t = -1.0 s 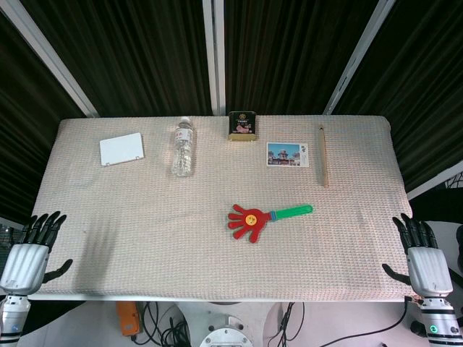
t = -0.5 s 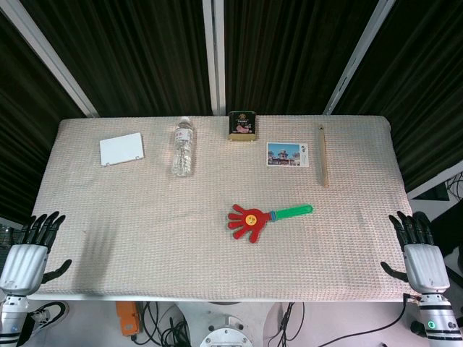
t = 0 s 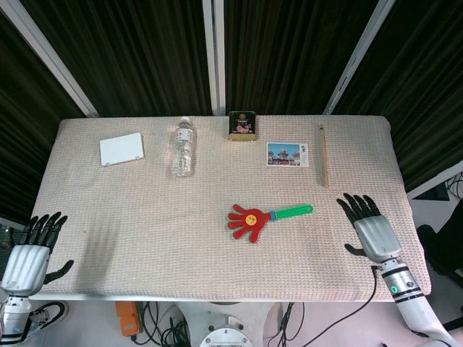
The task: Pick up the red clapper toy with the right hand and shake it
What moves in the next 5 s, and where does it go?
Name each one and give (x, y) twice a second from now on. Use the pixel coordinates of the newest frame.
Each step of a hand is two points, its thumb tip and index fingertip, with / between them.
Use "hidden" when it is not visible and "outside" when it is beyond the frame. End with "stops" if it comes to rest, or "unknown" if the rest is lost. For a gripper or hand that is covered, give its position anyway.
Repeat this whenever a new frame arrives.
red hand-shaped clapper toy: (265, 219) (265, 219) (265, 219) (265, 219) (265, 219) (265, 219) (262, 217) (265, 204) (272, 183) (277, 184) (280, 200)
left robot hand: (72, 261)/(67, 216) (69, 262)/(62, 218) (64, 263)/(56, 217) (61, 263)/(52, 218) (59, 264)/(50, 218) (60, 264)/(51, 218) stops
right robot hand: (345, 245)/(337, 200) (295, 233)/(280, 192) (276, 228)/(263, 197) (271, 226)/(262, 205) (270, 224)/(263, 210) (268, 222)/(263, 211) (264, 219)/(261, 211) (267, 209)/(266, 199) (275, 193)/(278, 180) (280, 193)/(282, 181) (282, 203)/(279, 192)

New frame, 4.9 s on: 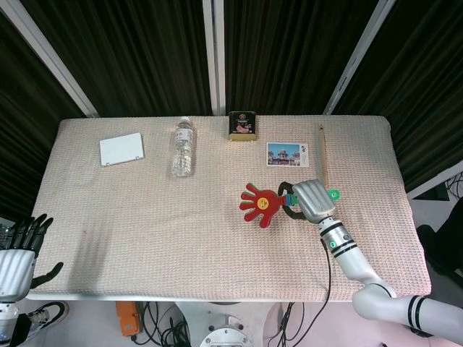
red hand-shaped clapper toy: (281, 202) (273, 189) (297, 158) (279, 197) (285, 194) (304, 159) (283, 187) (283, 200) (272, 199) (258, 206) (255, 220)
right robot hand: (283, 205)/(279, 194) (277, 195)/(277, 182) (296, 186)/(299, 174) (281, 200)/(279, 189) (286, 197)/(283, 187) (306, 179)/(307, 162) (289, 194)/(288, 181) (286, 204)/(284, 193) (277, 205)/(276, 193) (260, 210)/(258, 199) (263, 227)/(260, 181)

